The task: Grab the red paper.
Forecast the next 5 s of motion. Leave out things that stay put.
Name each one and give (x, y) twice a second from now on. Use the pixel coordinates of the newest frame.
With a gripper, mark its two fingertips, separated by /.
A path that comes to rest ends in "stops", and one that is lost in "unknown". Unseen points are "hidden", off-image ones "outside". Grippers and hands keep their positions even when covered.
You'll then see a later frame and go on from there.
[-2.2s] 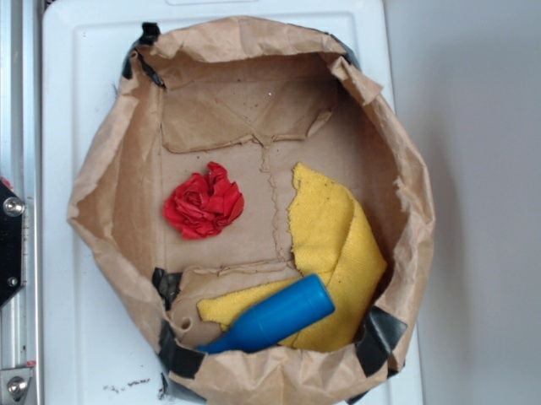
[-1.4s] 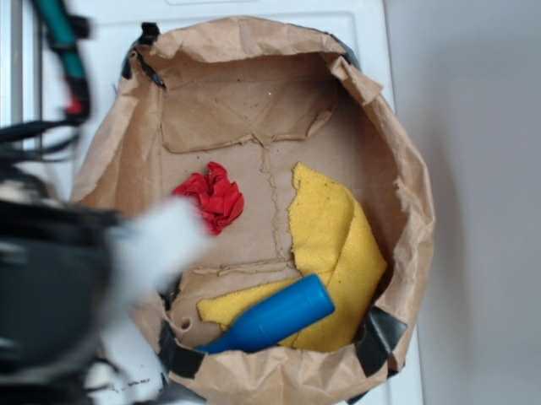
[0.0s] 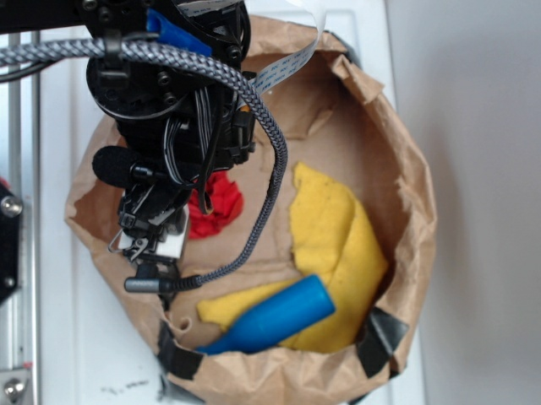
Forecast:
crumpled red paper: (204, 202) (204, 202) (204, 202) (205, 201) (207, 200) (208, 199) (194, 196) (172, 191) stops
black robot gripper: (169, 236)/(194, 118) (171, 240)/(192, 126) (180, 240)/(197, 134) (200, 239)/(210, 139) (210, 238)/(214, 143) (208, 235)/(205, 148) (210, 236)/(211, 143) (226, 239)/(239, 123) (249, 235)/(261, 114) (240, 233)/(246, 125) (221, 229)/(223, 134)

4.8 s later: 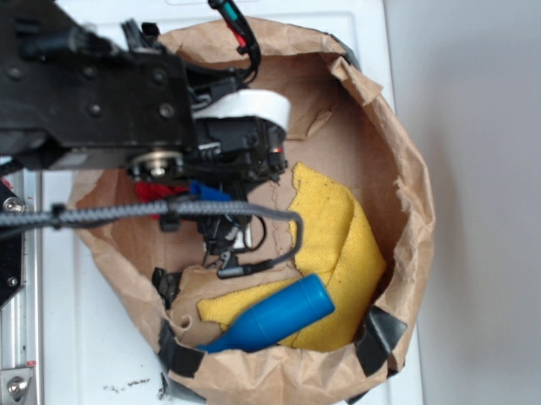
black robot gripper: (232, 231)/(235, 133) (204, 225)/(205, 135) (180, 224)/(190, 134) (172, 224)/(183, 136) (161, 230)/(167, 140) (151, 235)/(177, 145) (151, 238)/(180, 144) (157, 232)/(177, 143) (168, 226)/(181, 147) (188, 219)/(196, 158) (207, 213)/(211, 169)

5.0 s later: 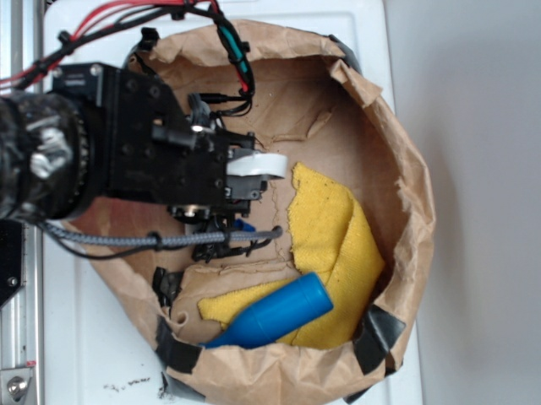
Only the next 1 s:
black robot gripper: (207, 213)/(211, 169) (218, 233)/(226, 179) (228, 253)/(242, 190)

